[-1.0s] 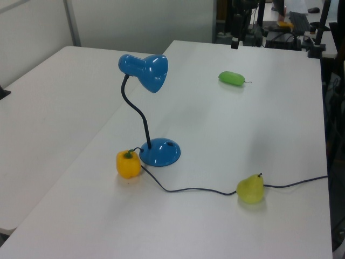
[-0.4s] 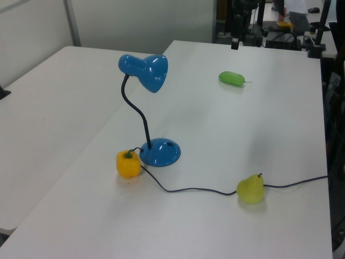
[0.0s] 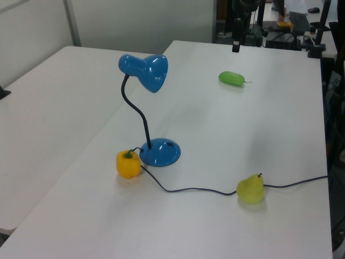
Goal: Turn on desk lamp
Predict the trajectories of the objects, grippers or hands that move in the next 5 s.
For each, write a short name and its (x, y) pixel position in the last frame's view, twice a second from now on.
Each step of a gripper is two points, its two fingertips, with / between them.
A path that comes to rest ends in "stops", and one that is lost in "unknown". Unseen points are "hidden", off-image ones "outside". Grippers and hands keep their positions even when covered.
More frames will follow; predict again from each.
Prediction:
gripper: (241, 45)/(236, 52) (239, 54)/(239, 54) (238, 64)/(238, 64) (221, 81)/(221, 82) (204, 104)/(204, 105) (193, 118)/(193, 118) (178, 133)/(178, 133) (168, 138)/(168, 138) (168, 143)/(168, 143) stops

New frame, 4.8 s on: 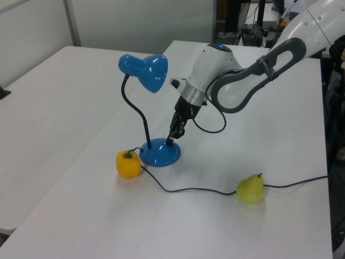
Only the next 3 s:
gripper: (168, 144)/(168, 144) (168, 144)/(168, 144) (167, 144)/(167, 144) (182, 140)/(182, 141) (212, 115)/(212, 116) (244, 67)/(239, 78) (253, 41)/(243, 50)

